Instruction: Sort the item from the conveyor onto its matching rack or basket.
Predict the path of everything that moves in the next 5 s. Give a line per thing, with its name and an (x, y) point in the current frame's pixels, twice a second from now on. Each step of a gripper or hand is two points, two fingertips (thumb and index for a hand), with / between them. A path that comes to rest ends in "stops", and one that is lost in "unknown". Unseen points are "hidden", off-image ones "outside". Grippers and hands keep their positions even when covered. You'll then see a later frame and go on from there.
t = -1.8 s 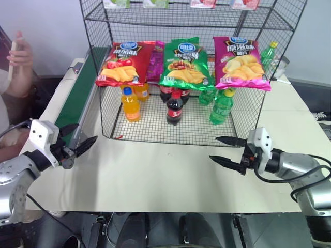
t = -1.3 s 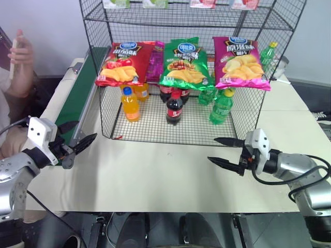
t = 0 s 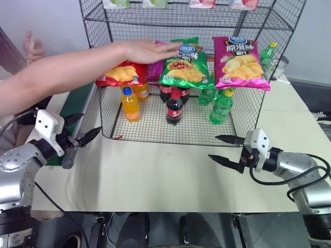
green chip bag: (186, 66) (154, 72) (48, 69) (54, 65) (90, 61) (95, 64) (88, 73) (81, 84) (73, 97) (67, 110) (62, 125)
left gripper: (84, 114)/(101, 127) (84, 114)/(101, 127) (87, 119)/(103, 132) (86, 119)/(102, 131) (83, 117)/(101, 127) (81, 118)/(99, 126) (71, 122)/(91, 133) (32, 130)/(60, 147) (29, 134)/(48, 153) (34, 132)/(50, 153) (41, 130)/(55, 151)
right gripper: (215, 137)/(208, 155) (216, 140)/(209, 158) (216, 143)/(209, 161) (215, 142)/(208, 160) (214, 141)/(208, 159) (210, 141)/(204, 160) (197, 140)/(192, 161) (178, 135)/(174, 161) (173, 142)/(172, 168) (171, 145)/(170, 171) (171, 145)/(169, 171)
hand on the left: (29, 31)/(31, 42) (25, 27)/(24, 43) outside outside (14, 14)/(11, 24) (16, 17)/(14, 29) (16, 28)/(13, 37) (15, 39)/(8, 48) (9, 43)/(7, 49) (8, 40)/(5, 51) (11, 40)/(6, 50)
hand on the right: (164, 48)/(183, 43) (139, 46)/(147, 45) (31, 36)/(47, 29) (44, 47)/(57, 39) (91, 62)/(97, 56) (85, 69)/(90, 62) outside outside outside outside outside

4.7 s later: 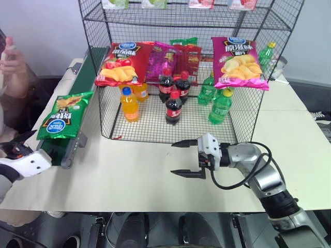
green chip bag: (64, 116) (60, 130) (59, 133) (65, 133) (91, 157) (127, 150) (137, 150) (143, 146) (154, 92) (191, 56) (189, 59)
left gripper: (37, 130)/(54, 151) (43, 129)/(56, 151) (51, 134)/(55, 142) (56, 135)/(58, 138) (90, 160)/(82, 158) (121, 154)/(111, 151) (132, 153)/(123, 150) (132, 150)/(125, 147) (94, 112)/(103, 119) (102, 103)/(120, 118) (101, 103)/(120, 117)
right gripper: (171, 145)/(170, 172) (170, 145)/(169, 171) (170, 144)/(167, 170) (171, 143)/(169, 168) (178, 139)/(178, 164) (182, 141)/(180, 167) (176, 139)/(171, 163) (167, 143)/(160, 150) (184, 95)/(182, 91) (196, 63)/(197, 59) (189, 67)/(190, 63)
hand on the left: (9, 37)/(5, 51) (13, 42)/(7, 50) (17, 43)/(11, 52) (14, 45)/(6, 59) (4, 50)/(7, 54) (5, 46)/(4, 54) (6, 46)/(9, 56) (5, 49)/(7, 57) (9, 47)/(7, 56) (3, 48)/(1, 57) (5, 46)/(4, 56)

